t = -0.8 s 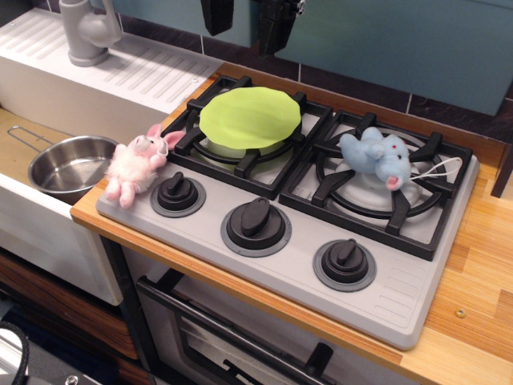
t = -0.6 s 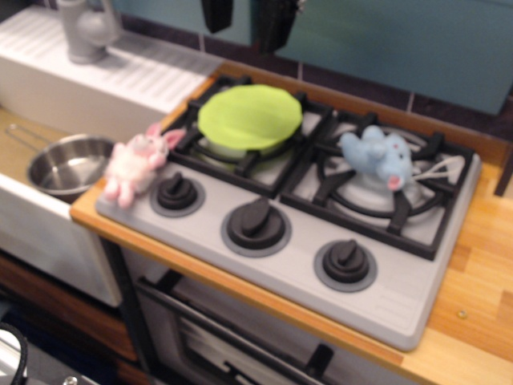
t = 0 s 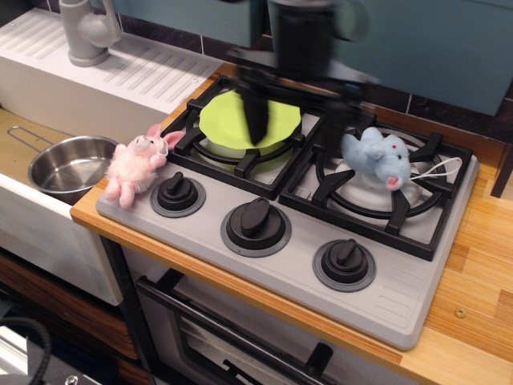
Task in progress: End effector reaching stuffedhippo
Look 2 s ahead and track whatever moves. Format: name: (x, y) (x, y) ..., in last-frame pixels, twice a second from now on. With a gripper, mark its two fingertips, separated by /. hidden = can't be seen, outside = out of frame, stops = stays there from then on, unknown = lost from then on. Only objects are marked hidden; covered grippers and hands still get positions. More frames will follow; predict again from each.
black robot gripper: (256, 144)/(325, 160) (339, 131)/(421, 151) (343, 127)/(419, 147) (345, 148)/(415, 166) (345, 164)/(410, 186)

